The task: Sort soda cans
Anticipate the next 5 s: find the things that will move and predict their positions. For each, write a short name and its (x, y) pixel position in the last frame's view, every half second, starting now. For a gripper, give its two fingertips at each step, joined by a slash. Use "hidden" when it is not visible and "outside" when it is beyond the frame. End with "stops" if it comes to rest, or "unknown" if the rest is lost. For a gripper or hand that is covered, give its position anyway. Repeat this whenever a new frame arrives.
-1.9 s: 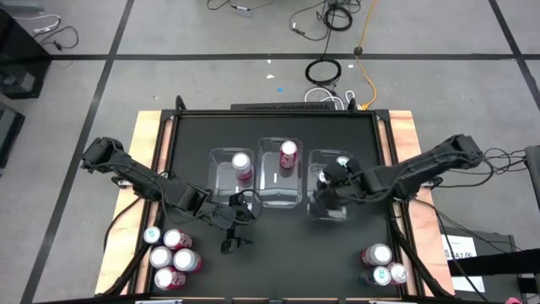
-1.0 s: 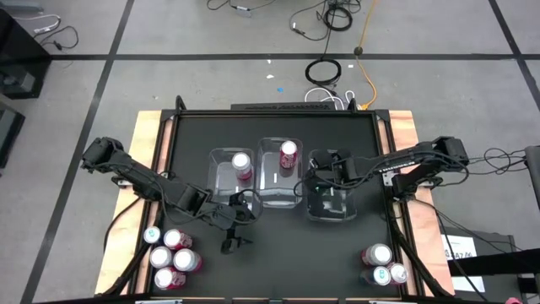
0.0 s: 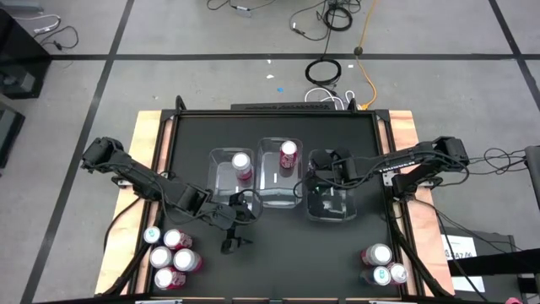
robot's right gripper: (309, 167)/(323, 156) (313, 160)/(328, 148) (329, 185)/(343, 172) (338, 215)/(353, 202) (358, 238)/(376, 227) (373, 246)/(393, 238) (376, 252)/(396, 245) (372, 257)/(391, 250) (370, 260)/(388, 252) (369, 257)/(386, 249) (369, 256)/(384, 249)

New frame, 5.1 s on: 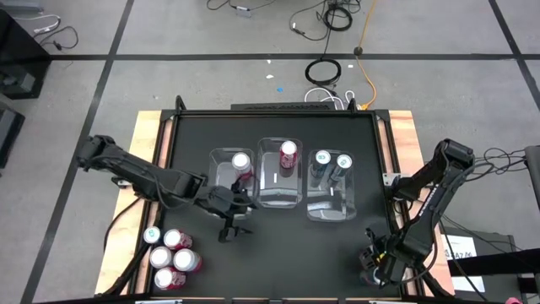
silver and pink can: (376, 255) (379, 247) (339, 221) (283, 194) (260, 187) (245, 184) stops
robot's left gripper: (257, 209)/(253, 233) (248, 201)/(244, 225) (247, 200)/(243, 224) (237, 194)/(232, 218) (232, 194)/(228, 217) (226, 188)/(224, 210) (230, 193)/(227, 214) stops
robot's right gripper: (369, 256)/(384, 250) (379, 248)/(394, 239) (340, 226)/(352, 214) (280, 198)/(288, 184) (247, 188)/(254, 174) (240, 188)/(248, 174) (240, 185)/(248, 171) stops

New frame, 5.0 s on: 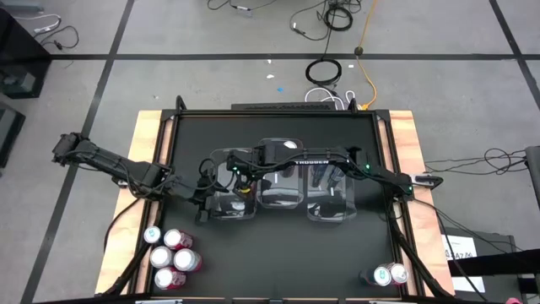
dark slim can: (375, 276) (375, 276) (375, 276) (375, 276) (375, 276) (375, 276) (375, 276) (375, 276) (375, 276) (375, 276) (366, 263)
robot's right gripper: (239, 183)/(249, 168) (242, 179)/(251, 163) (275, 183)/(287, 166) (293, 214)/(308, 196) (324, 248)/(341, 232) (360, 252)/(371, 234) (366, 274)/(371, 252) (375, 284)/(379, 261) (378, 288)/(380, 265) (377, 283)/(379, 268) (371, 268)/(374, 252)

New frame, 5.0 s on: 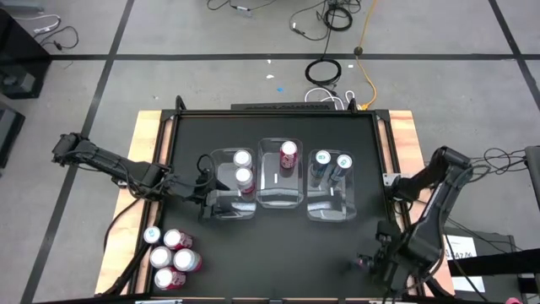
dark slim can: (366, 263) (340, 209) (333, 192) (334, 188) (337, 186) stops
robot's right gripper: (371, 268)/(374, 252) (345, 215)/(351, 201) (337, 188)/(343, 175) (343, 189)/(348, 177) (338, 185)/(344, 174) (338, 185)/(344, 172) (338, 186)/(345, 173) (338, 185)/(345, 173) (334, 183)/(342, 168) (337, 185)/(350, 173) (352, 209)/(368, 200)

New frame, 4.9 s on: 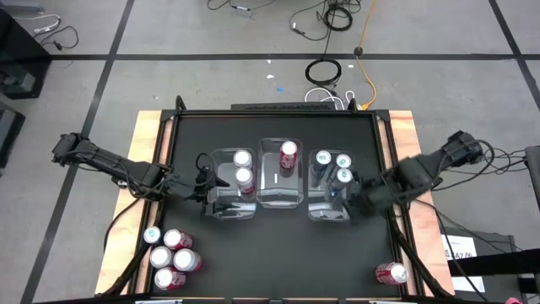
robot's right gripper: (349, 204)/(365, 194) (369, 232)/(385, 222) (380, 263)/(392, 247) (393, 277)/(399, 257) (394, 285)/(397, 264) (396, 281)/(399, 261) (394, 281)/(398, 261) (389, 273)/(394, 254) stops

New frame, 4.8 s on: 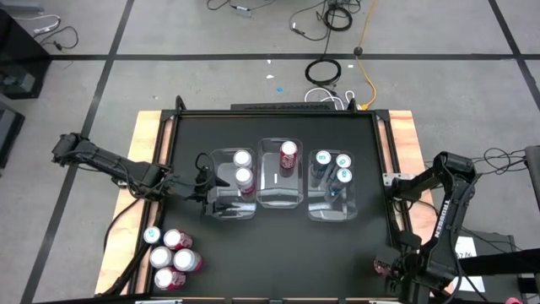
red soda can: (389, 268) (381, 266) (374, 263) (361, 256) (326, 225) (292, 194) (271, 171) (273, 158) stops
robot's right gripper: (388, 276)/(395, 253) (385, 274)/(392, 251) (387, 273)/(392, 256) (359, 262)/(363, 243) (305, 222)/(309, 203) (271, 185)/(276, 167) (264, 170)/(271, 156) (267, 159)/(276, 145) (266, 160)/(274, 146) (266, 160)/(274, 146) (270, 162)/(279, 144)

